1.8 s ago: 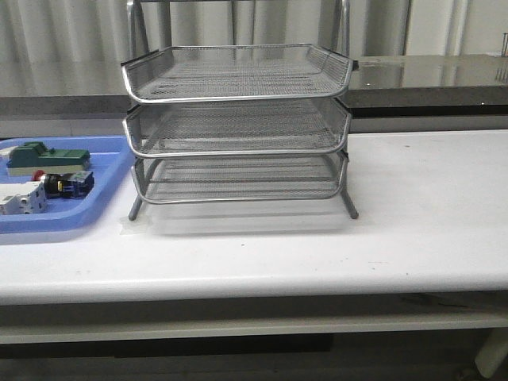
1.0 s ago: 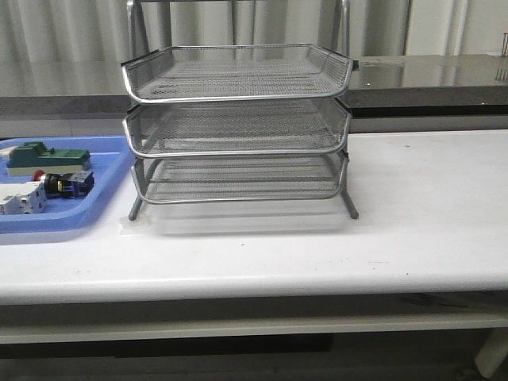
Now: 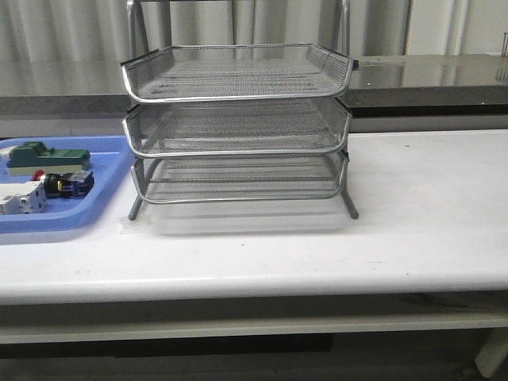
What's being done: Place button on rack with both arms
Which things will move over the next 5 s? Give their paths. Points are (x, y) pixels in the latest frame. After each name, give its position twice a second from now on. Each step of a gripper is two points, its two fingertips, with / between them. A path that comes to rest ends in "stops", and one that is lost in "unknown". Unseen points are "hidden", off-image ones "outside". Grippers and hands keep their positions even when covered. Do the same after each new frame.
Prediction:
silver mesh sliding tray: (237, 125) (237, 125) (237, 125) (237, 125) (237, 125) (237, 125) (237, 124) (236, 125) (235, 132) (235, 145) (235, 161)
robot's right gripper: outside outside outside (477, 55)/outside (386, 105)/(415, 138) (337, 123)/(359, 154) (306, 130)/(326, 159) (316, 140)/(323, 151) (315, 158)/(321, 168) (330, 189)/(337, 200) (348, 208)/(356, 221)

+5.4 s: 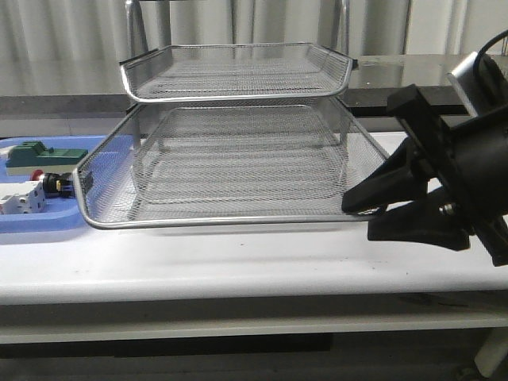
robot's right gripper: (347, 207)/(368, 234) (349, 205)/(386, 244) (437, 172)/(486, 200) outside outside outside stops

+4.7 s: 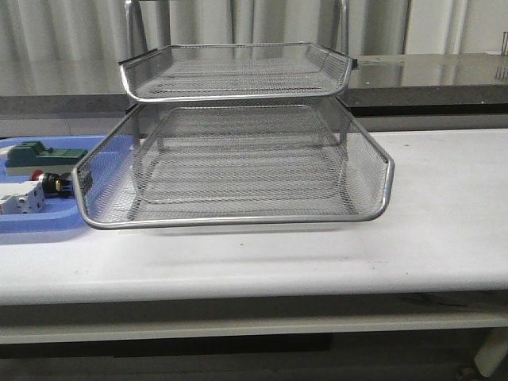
red-capped push button: (63, 184) (63, 184) (63, 184) (63, 184) (62, 184) (61, 184) (61, 184) (61, 184) (57, 183) (52, 163) (34, 109)
robot's left gripper: outside outside outside outside/(21, 100) (51, 125)/(68, 152) (58, 153)/(70, 181) (65, 160)/(75, 189) (67, 169)/(79, 198) (69, 181)/(75, 194) (67, 168)/(73, 179) (49, 98)/(57, 109)

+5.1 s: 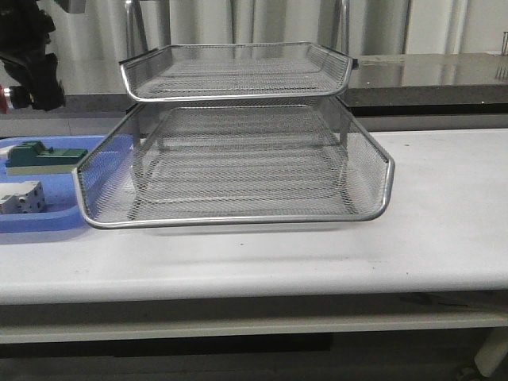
red-capped push button: (30, 97) (71, 50) (111, 2) (175, 65) (226, 119) (228, 141) (234, 167) stops
robot's left gripper: (43, 90)/(51, 101) (44, 39)/(55, 45) outside (237, 39)/(249, 45) (254, 123)/(265, 131) (254, 137)/(266, 147) (251, 135)/(270, 150) (255, 98)/(278, 110) outside outside outside

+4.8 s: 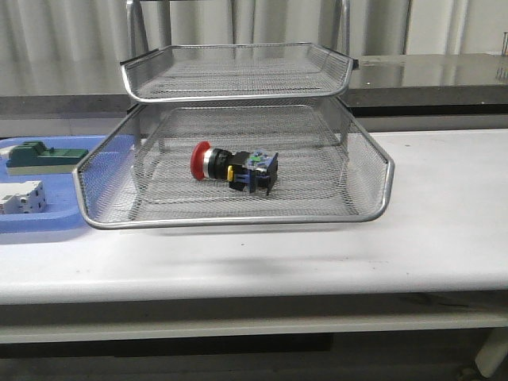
silver mesh sliding tray: (235, 164) (235, 164) (235, 164) (235, 164) (235, 164) (235, 164) (235, 164) (235, 164) (235, 164) (236, 162) (237, 149)
red-capped push button: (234, 167) (234, 167) (234, 167) (234, 167) (234, 167) (234, 167) (234, 167) (234, 167) (234, 167) (236, 165) (237, 151)
robot's right gripper: outside outside outside outside outside outside outside (384, 235)/(384, 235) (260, 305)/(260, 305) (259, 292)/(259, 292) (256, 238)/(256, 238)

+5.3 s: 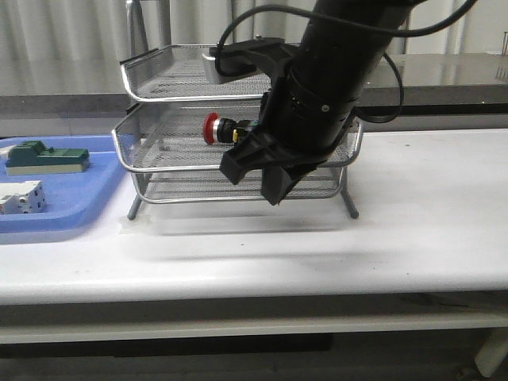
silver mesh sliding tray: (237, 133) (238, 125) stops
red-capped push button: (237, 133) (238, 123) stops
robot's right gripper: (270, 197)/(270, 197) (279, 179)/(279, 179) (291, 184)/(291, 184) (360, 132)/(360, 132) outside outside outside outside outside outside outside

